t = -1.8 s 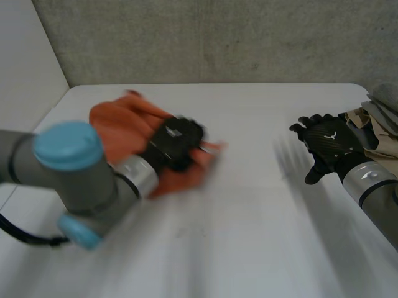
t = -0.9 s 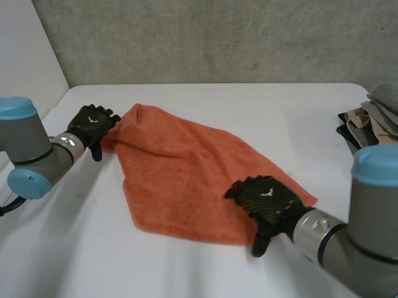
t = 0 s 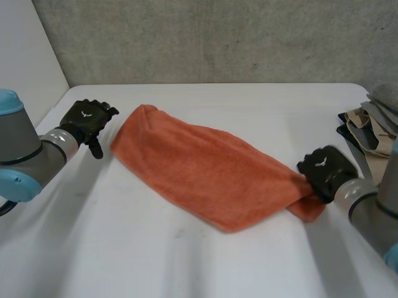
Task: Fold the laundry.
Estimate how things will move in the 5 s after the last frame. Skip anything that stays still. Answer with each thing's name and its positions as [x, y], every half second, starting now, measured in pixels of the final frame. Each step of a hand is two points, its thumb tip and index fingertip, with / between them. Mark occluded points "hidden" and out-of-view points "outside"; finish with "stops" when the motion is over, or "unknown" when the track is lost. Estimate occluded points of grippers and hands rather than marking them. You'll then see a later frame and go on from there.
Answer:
orange towel: [210, 169] [227, 159] [227, 159] [235, 153] [243, 147] [253, 142] [264, 148] [235, 150] [223, 118] [202, 89] [208, 149]
left robot hand: [99, 156]/[117, 112] [114, 170]/[135, 125] [125, 161]/[141, 125] [130, 169]/[146, 128] [136, 176]/[151, 131] [142, 178]/[154, 135] [141, 155]/[139, 134] [96, 109]/[100, 88] [99, 77]/[107, 55] [100, 102]/[109, 79] [120, 168]/[130, 146]
right robot hand: [320, 196]/[302, 173] [345, 151]/[330, 112] [325, 198]/[307, 143] [310, 168]/[294, 125] [296, 139]/[281, 107] [284, 108]/[271, 86] [295, 90]/[283, 68] [332, 117]/[318, 94] [317, 82]/[307, 60] [308, 99]/[298, 73] [299, 178]/[296, 145]

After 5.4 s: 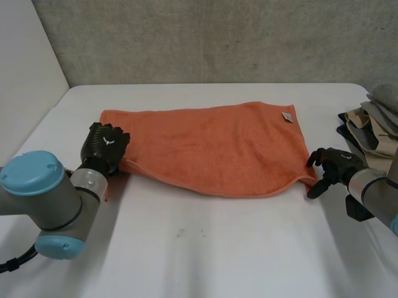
orange towel: [208, 150] [207, 152] [208, 148] [215, 180] [211, 151] [202, 36] [211, 123] [217, 188] [216, 172] stops
left robot hand: [116, 171]/[126, 148] [109, 184]/[121, 158] [87, 192]/[96, 166] [76, 221]/[87, 202] [86, 125]/[93, 109] [55, 53]/[63, 26] [77, 132]/[88, 112] [98, 186]/[109, 170] [108, 148]/[117, 124] [103, 165]/[115, 114] [104, 166]/[116, 114]
right robot hand: [310, 196]/[308, 165] [323, 172]/[320, 159] [335, 169]/[331, 156] [368, 220]/[342, 200] [337, 123]/[326, 104] [346, 40]/[338, 16] [347, 120]/[335, 100] [341, 175]/[326, 157] [316, 147]/[305, 120] [336, 191]/[320, 143] [345, 182]/[338, 161]

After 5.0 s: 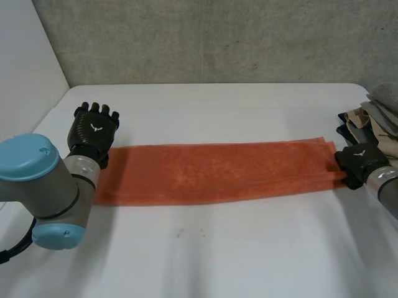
orange towel: [218, 173] [223, 177] [182, 174] [179, 179] [180, 178] [191, 180] [226, 190] [205, 194] [205, 194] stops
left robot hand: [104, 166]/[116, 114] [80, 150]/[89, 94] [79, 151]/[85, 90] [105, 163]/[116, 106] [115, 171]/[125, 118] [122, 176]/[131, 126] [119, 169]/[128, 112] [149, 165]/[157, 103] [201, 203]/[216, 145] [198, 191]/[222, 131] [194, 179]/[228, 117]
right robot hand: [345, 182]/[338, 161] [332, 138]/[320, 114] [185, 154]/[159, 118] [216, 165]/[194, 116] [231, 182]/[215, 146] [254, 195]/[242, 170] [280, 191]/[262, 162] [208, 199]/[182, 147] [237, 206]/[224, 156] [230, 218]/[213, 167] [223, 230]/[202, 178]

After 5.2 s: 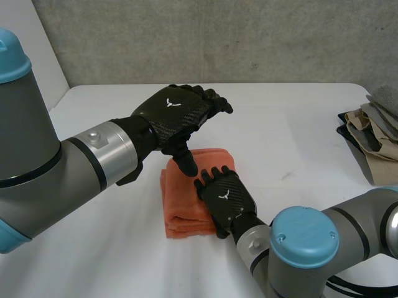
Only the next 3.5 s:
orange towel: [201, 193] [201, 192] [200, 190] [215, 172] [254, 125] [352, 25] [389, 77] [389, 96]
left robot hand: [192, 174]/[231, 111] [193, 176]/[230, 113] [193, 177]/[230, 115] [188, 173]/[224, 112] [179, 166]/[215, 104] [176, 163]/[210, 101] [176, 166]/[209, 104] [187, 173]/[223, 109]
right robot hand: [221, 235]/[197, 183] [219, 230]/[197, 182] [218, 225]/[198, 181] [231, 195]/[215, 159] [268, 132]/[260, 105] outside outside outside

